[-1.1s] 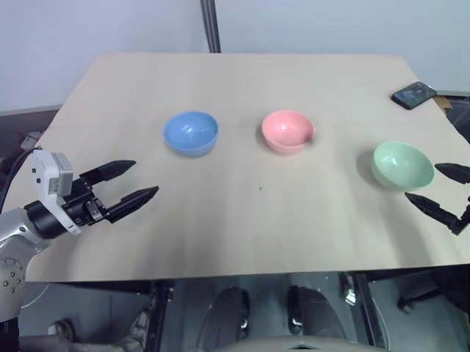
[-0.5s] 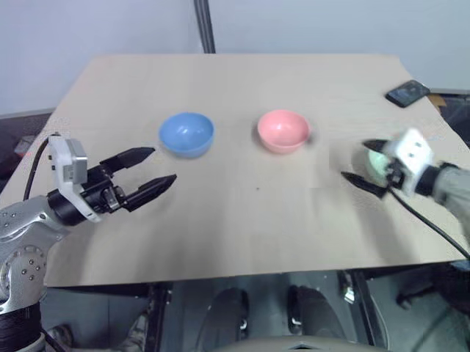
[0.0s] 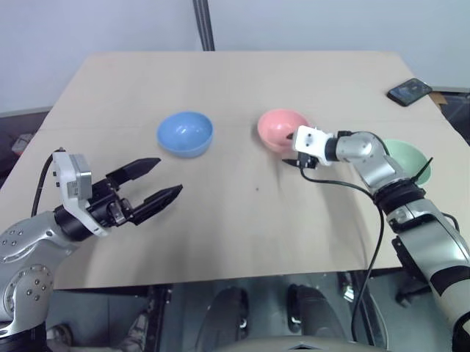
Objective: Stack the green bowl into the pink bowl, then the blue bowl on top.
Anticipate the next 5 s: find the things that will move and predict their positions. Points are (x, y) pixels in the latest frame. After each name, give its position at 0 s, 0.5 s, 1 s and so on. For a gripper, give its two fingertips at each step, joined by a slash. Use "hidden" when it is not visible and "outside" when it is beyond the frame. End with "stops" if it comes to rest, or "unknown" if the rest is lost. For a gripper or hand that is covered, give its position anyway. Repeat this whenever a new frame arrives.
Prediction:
pink bowl: (283, 131) (279, 140) (259, 181) (264, 179) (260, 180) (260, 180) (263, 179) stops
green bowl: (399, 164) (394, 161) (397, 163) (400, 165) (381, 151) (343, 147) (296, 163) (267, 173) stops
blue bowl: (186, 134) (180, 135) (185, 134) (188, 133) (183, 135) (183, 134) (187, 133) (187, 132) (195, 124) (254, 125) (269, 169)
left gripper: (161, 159)/(183, 186) (156, 163)/(181, 189) (165, 158)/(189, 184) (183, 152)/(202, 178) (187, 153)/(204, 178) (180, 148)/(199, 172) (168, 134)/(192, 158) (176, 130)/(195, 149) (203, 137)/(214, 145) (255, 140)/(263, 156) (260, 157)/(259, 196)
right gripper: (286, 136)/(281, 160) (278, 159)/(276, 168) (275, 184)/(275, 204) (346, 141)/(325, 166) (370, 151)/(350, 159) (335, 144)/(320, 158) (295, 139)/(281, 169) (281, 126)/(264, 162) (296, 119)/(273, 151) (335, 125)/(309, 151) (352, 134)/(324, 159)

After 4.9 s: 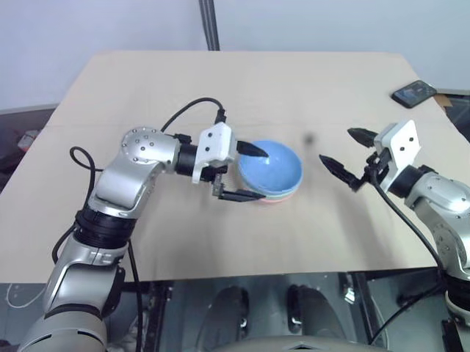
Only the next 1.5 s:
left gripper: (269, 155)/(266, 197) (227, 161)/(234, 195) (185, 166)/(202, 193) (151, 170)/(176, 192)
right gripper: (347, 131)/(319, 155) (372, 146)/(346, 173) (397, 162)/(373, 191) (417, 175)/(394, 205)

